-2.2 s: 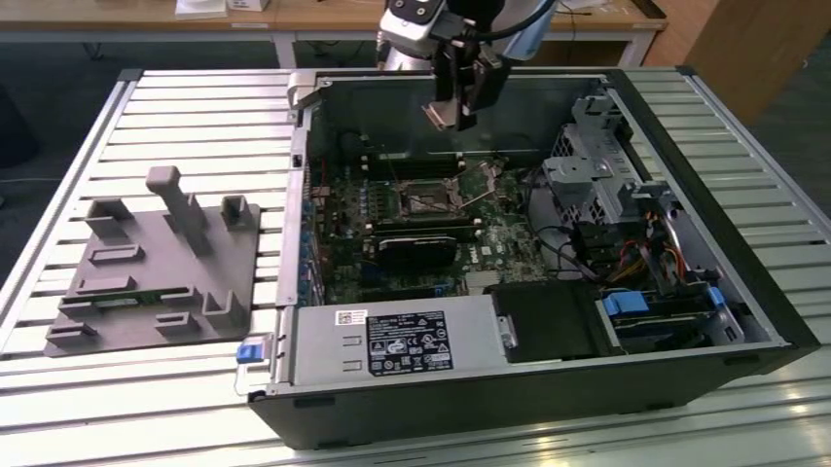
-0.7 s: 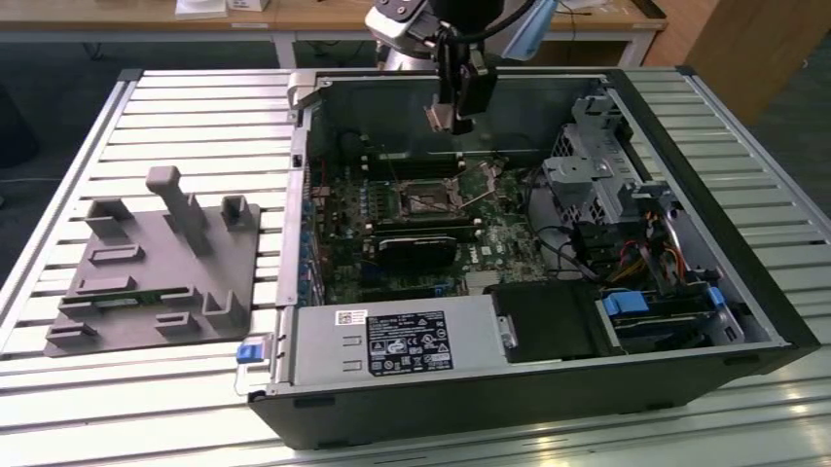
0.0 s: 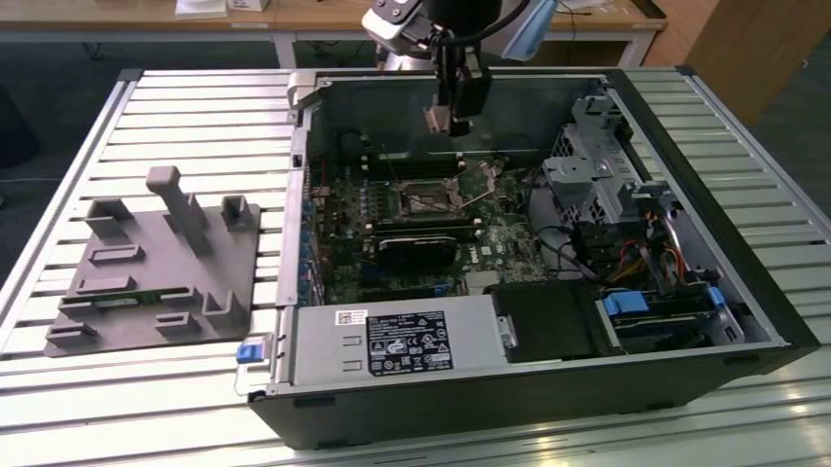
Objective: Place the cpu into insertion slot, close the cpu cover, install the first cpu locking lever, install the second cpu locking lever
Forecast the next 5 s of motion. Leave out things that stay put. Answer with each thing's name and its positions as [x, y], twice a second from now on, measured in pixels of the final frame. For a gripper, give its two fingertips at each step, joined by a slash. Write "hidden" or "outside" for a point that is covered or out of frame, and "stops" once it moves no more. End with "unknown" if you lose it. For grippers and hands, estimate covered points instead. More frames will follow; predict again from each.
silver cpu chip: [443, 119] [439, 125] [436, 130] [436, 134] [435, 137] [435, 142] [435, 145] [434, 148] [434, 152] [434, 156] [434, 160]
gripper: [456, 143]/[447, 118] [451, 148]/[443, 124] [450, 153]/[441, 129] [449, 157]/[440, 133] [448, 160]/[440, 136] [447, 164]/[439, 140] [447, 167]/[439, 143] [446, 170]/[439, 146] [446, 174]/[440, 150] [446, 178]/[440, 154] [445, 182]/[440, 158]

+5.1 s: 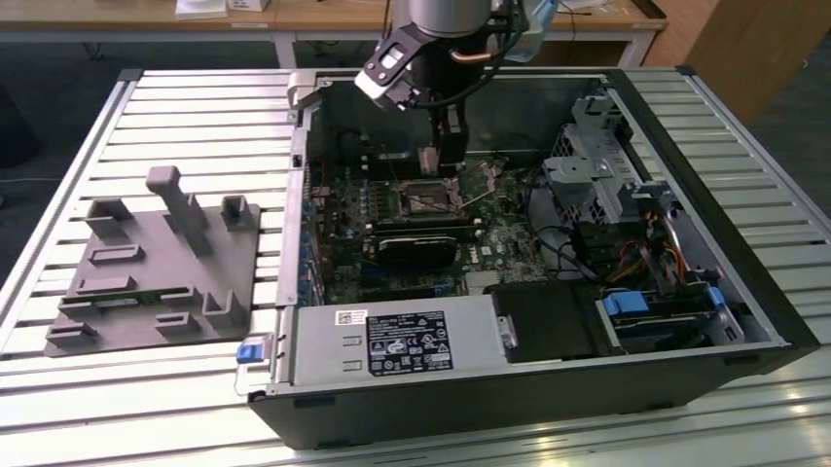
silver cpu chip: [434, 161] [434, 162] [435, 163] [435, 166] [435, 169] [435, 172] [435, 175] [434, 177] stops
gripper: [445, 182]/[441, 158] [445, 184]/[441, 160] [447, 182]/[444, 158] [448, 185]/[443, 162] [448, 189]/[442, 165] [447, 192]/[441, 169] [444, 195]/[439, 172] stops

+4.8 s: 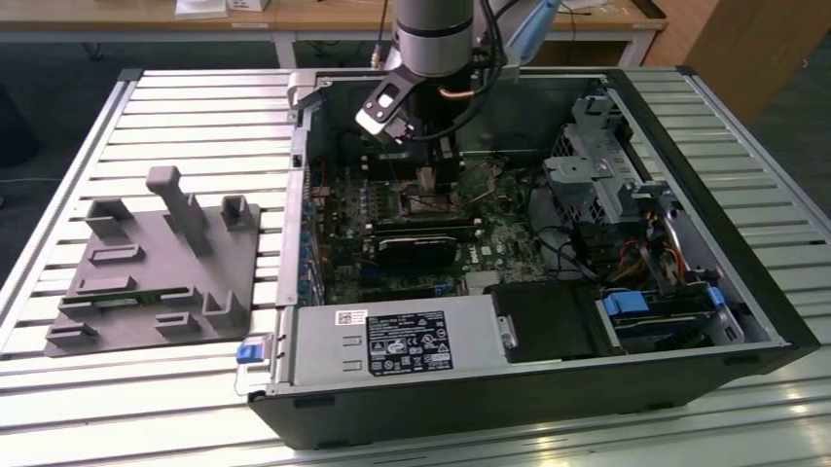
silver cpu chip: [432, 180] [431, 183] [431, 185] [430, 187] [428, 189] [427, 191] stops
gripper: [441, 198]/[436, 176] [441, 202]/[435, 179] [440, 204]/[435, 181] [437, 206]/[432, 183] [435, 207]/[430, 185] [434, 209]/[430, 187] [433, 211]/[428, 188] stops

